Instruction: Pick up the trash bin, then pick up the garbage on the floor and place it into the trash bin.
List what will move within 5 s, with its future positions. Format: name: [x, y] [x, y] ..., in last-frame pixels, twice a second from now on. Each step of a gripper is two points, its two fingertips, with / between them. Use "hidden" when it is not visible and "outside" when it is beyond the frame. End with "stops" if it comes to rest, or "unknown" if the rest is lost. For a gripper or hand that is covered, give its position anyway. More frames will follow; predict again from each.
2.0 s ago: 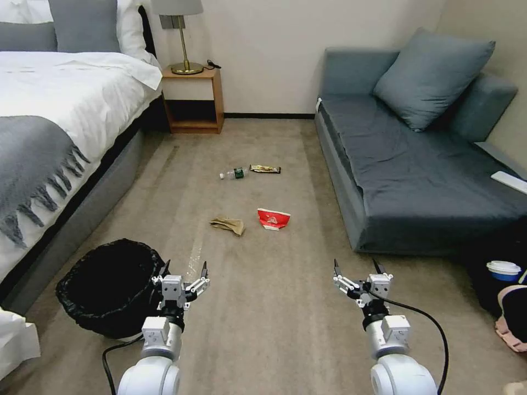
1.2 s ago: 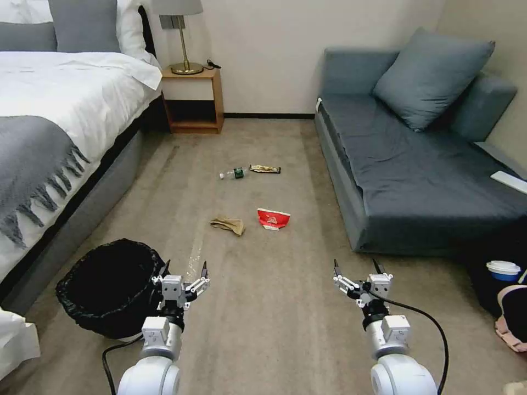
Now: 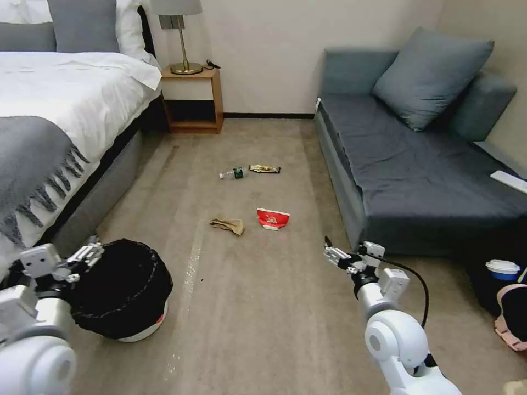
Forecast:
trash bin with black liner: [115, 290] [115, 290] [115, 290] [115, 290] [115, 290] [114, 294] [109, 288] [104, 282] [110, 282] stops
crumpled brown paper: [228, 225] [228, 225] [228, 225] [228, 225] [228, 225] [228, 225] [228, 225] [228, 225] [228, 225] [226, 236] [225, 248]
red and white wrapper: [273, 219] [273, 219] [273, 219] [273, 219] [273, 219] [273, 219] [273, 219] [273, 219] [273, 219] [273, 229] [274, 240]
clear plastic bottle with green label: [234, 174] [234, 174] [234, 174] [234, 174] [234, 174] [234, 174] [234, 174] [234, 174] [234, 174] [233, 180] [232, 188]
gold snack wrapper: [265, 169] [265, 169] [265, 169] [265, 169] [265, 169] [265, 169] [265, 169] [265, 169] [265, 169] [265, 174] [265, 181]
robot's left gripper: [45, 247]/[94, 232] [45, 250]/[91, 237] [32, 274]/[76, 259] [39, 291]/[80, 274] [54, 305]/[89, 289] [66, 305]/[82, 297] [67, 292]/[70, 291] [57, 271]/[58, 270] [64, 273]/[66, 272] stops
robot's right gripper: [362, 243]/[328, 237] [367, 243]/[333, 237] [369, 241]/[335, 235] [370, 244]/[336, 238] [370, 243]/[337, 237] [365, 246]/[332, 240] [364, 250]/[331, 245] [362, 251]/[330, 245] [359, 250]/[327, 245] stops

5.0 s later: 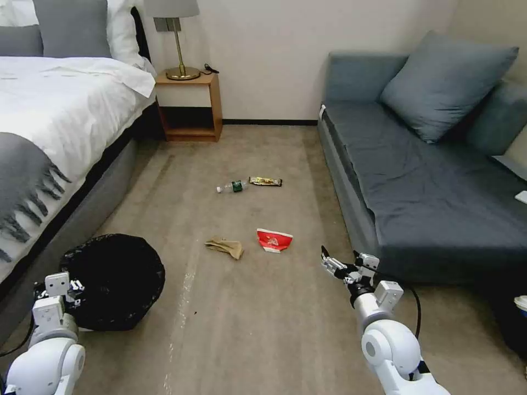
trash bin with black liner: [113, 282] [112, 285] [111, 288] [111, 290] [113, 288] [114, 287] [116, 286] [114, 293] [112, 300] [110, 306] [109, 310]
crumpled brown paper: [225, 248] [223, 265] [221, 282] [218, 300] [217, 311] [216, 322] [215, 332] [215, 332] [215, 332] [213, 325] [211, 313]
red and white wrapper: [274, 240] [275, 256] [275, 273] [276, 290] [276, 301] [277, 311] [278, 322] stops
clear plastic bottle with green label: [232, 188] [231, 197] [229, 207] [227, 217] [227, 223] [226, 228] [226, 234] stops
gold snack wrapper: [265, 181] [265, 190] [265, 199] [265, 209] [265, 214] [266, 219] [266, 224] stops
robot's left gripper: [67, 273]/[68, 272] [66, 276]/[68, 275] [67, 277]/[69, 277] [67, 280]/[68, 279] [66, 284]/[68, 284] [69, 274]/[71, 274] [70, 273]/[71, 272] [65, 285]/[66, 285] [62, 292]/[64, 291] [59, 296]/[61, 295] [62, 297]/[64, 297]
robot's right gripper: [355, 252]/[324, 247] [352, 254]/[321, 249] [352, 255]/[321, 251] [349, 258]/[318, 255] [334, 256]/[303, 258] [314, 252]/[288, 267] [264, 264]/[244, 288] [207, 314]/[192, 348] [219, 319]/[207, 351] [225, 321]/[216, 349] [223, 325]/[219, 337]

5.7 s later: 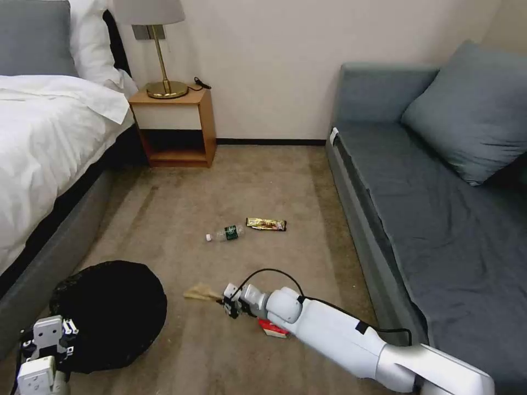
trash bin with black liner: [108, 317] [113, 314] [128, 297] [148, 289] [153, 288] [148, 295] [142, 303] [148, 301] [147, 302] [149, 302] [153, 304]
crumpled brown paper: [207, 296] [182, 251] [151, 262] [159, 274] [156, 284] [150, 298] [143, 311] [149, 309] [148, 310] [150, 310] [154, 312]
red and white wrapper: [278, 322] [278, 322] [278, 322] [278, 322] [278, 322] [278, 322] [278, 322] [277, 320] [276, 317] [268, 306] [247, 280]
robot's left gripper: [59, 305]/[61, 305] [58, 306]/[60, 305] [81, 286]/[82, 286] [106, 278]/[108, 278] [111, 278]/[112, 278] [99, 284]/[101, 284] [98, 289]/[100, 289] [104, 287]/[106, 287] [102, 289]/[104, 289] [104, 285]/[106, 285] [108, 289]/[110, 289]
robot's right gripper: [220, 309]/[219, 309] [198, 244]/[197, 244] [153, 280]/[153, 280] [167, 280]/[164, 283] [178, 268]/[160, 285] [187, 270]/[162, 300] [264, 284]/[253, 314] [276, 302]/[267, 331] [275, 307]/[270, 323] [272, 314]/[272, 314] [247, 279]/[247, 279]

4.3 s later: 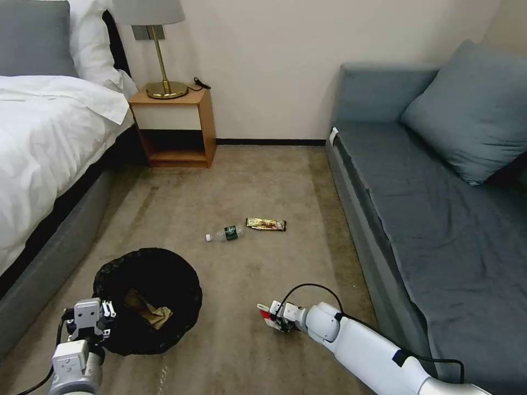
trash bin with black liner: [147, 301] [152, 304] [155, 304] [157, 305] [160, 306] [160, 308] [153, 309] [151, 313] [152, 315] [152, 314] [150, 309]
crumpled brown paper: [148, 309] [152, 311] [155, 312] [158, 312] [161, 313] [161, 314] [154, 316] [151, 318] [152, 320] [152, 319] [150, 313]
red and white wrapper: [276, 317] [255, 290] [225, 264] [198, 268] [179, 290] [172, 297] [166, 295] [164, 299] [166, 300] [165, 299] [163, 295]
clear plastic bottle with green label: [226, 234] [226, 234] [226, 234] [226, 234] [226, 234] [226, 234] [226, 234] [225, 235] [224, 239] [223, 245] [221, 254]
gold snack wrapper: [266, 224] [266, 224] [266, 224] [266, 224] [266, 224] [266, 224] [266, 224] [266, 225] [265, 228] [265, 234] [265, 241]
robot's left gripper: [103, 287]/[104, 287] [103, 289]/[105, 289] [112, 287]/[113, 287] [113, 290]/[115, 289] [119, 289]/[120, 289] [118, 293]/[120, 292] [107, 296]/[109, 296] [107, 298]/[108, 298] [109, 300]/[111, 299] [108, 300]/[110, 300] [109, 295]/[111, 294]
robot's right gripper: [273, 311]/[271, 317] [260, 299]/[260, 299] [226, 256]/[226, 256] [177, 264]/[177, 264] [166, 285]/[164, 287] [170, 278]/[152, 297] [240, 248]/[213, 261] [261, 250]/[235, 261] [264, 252]/[237, 262] stops

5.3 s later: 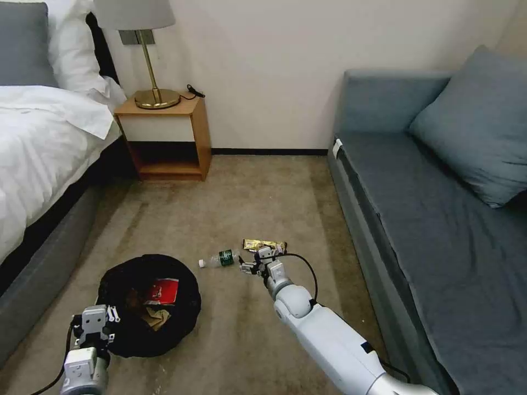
trash bin with black liner: [149, 305] [146, 303] [143, 306] [138, 304] [134, 303] [132, 303] [125, 301] [115, 293] [116, 290] [117, 287] [118, 285]
crumpled brown paper: [149, 310] [147, 309] [142, 312] [138, 310] [134, 307] [133, 308] [127, 307] [118, 300] [121, 297] [124, 293] [125, 290]
red and white wrapper: [162, 292] [160, 290] [156, 293] [152, 291] [148, 289] [147, 289] [141, 287] [133, 279] [134, 276] [135, 273] [136, 271]
clear plastic bottle with green label: [221, 259] [219, 276] [217, 291] [214, 311] [212, 328] [212, 332] [212, 332] [212, 332] [211, 332] [211, 332] [213, 323]
gold snack wrapper: [265, 246] [266, 261] [267, 275] [267, 293] [268, 308] stops
robot's left gripper: [106, 292]/[108, 292] [103, 290]/[105, 289] [100, 292]/[102, 292] [96, 291]/[97, 291] [89, 289]/[91, 289] [88, 290]/[89, 290] [74, 299]/[76, 298] [69, 280]/[71, 280] stops
robot's right gripper: [264, 245]/[239, 256] [264, 246]/[239, 257] [264, 250]/[239, 261] [262, 254]/[237, 266] [258, 260]/[233, 273] [236, 270]/[216, 292] [222, 281]/[206, 308] [210, 296]/[203, 330] [214, 306]/[210, 340] [216, 315]/[214, 340] [215, 323]/[214, 333]

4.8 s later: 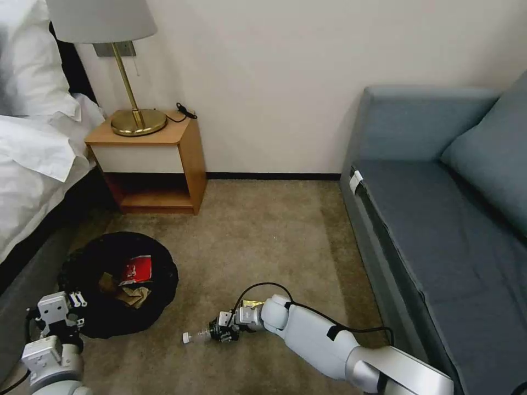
trash bin with black liner: [118, 285] [119, 285] [120, 285] [130, 269] [139, 264] [145, 261] [147, 258] [142, 257] [138, 259] [134, 261] [130, 263]
crumpled brown paper: [125, 290] [126, 290] [127, 290] [136, 274] [145, 269] [151, 266] [152, 263] [147, 262] [142, 264] [138, 267] [135, 268]
red and white wrapper: [136, 271] [137, 271] [138, 271] [148, 256] [156, 252] [162, 249] [164, 247] [160, 247] [155, 249] [151, 251] [147, 253]
clear plastic bottle with green label: [211, 332] [216, 308] [221, 284] [213, 214] [164, 216] [146, 229] [138, 247] [131, 271] [128, 275] [125, 278] [122, 281]
robot's left gripper: [68, 279]/[70, 279] [71, 278]/[73, 277] [72, 277]/[73, 276] [81, 262]/[82, 261] [95, 253]/[97, 252] [105, 248]/[107, 248] [105, 247]/[107, 247] [95, 247]/[97, 247] [79, 247]/[80, 247] [85, 248]/[86, 248] [87, 252]/[89, 252]
robot's right gripper: [215, 322]/[214, 337] [218, 322]/[218, 332] [228, 276]/[225, 284] [233, 211]/[227, 217] [174, 219]/[167, 226] [143, 245]/[135, 254] [165, 236]/[149, 252] [189, 234]/[167, 261] [236, 260]/[227, 290] [264, 283]/[261, 312] [273, 292]/[272, 321]

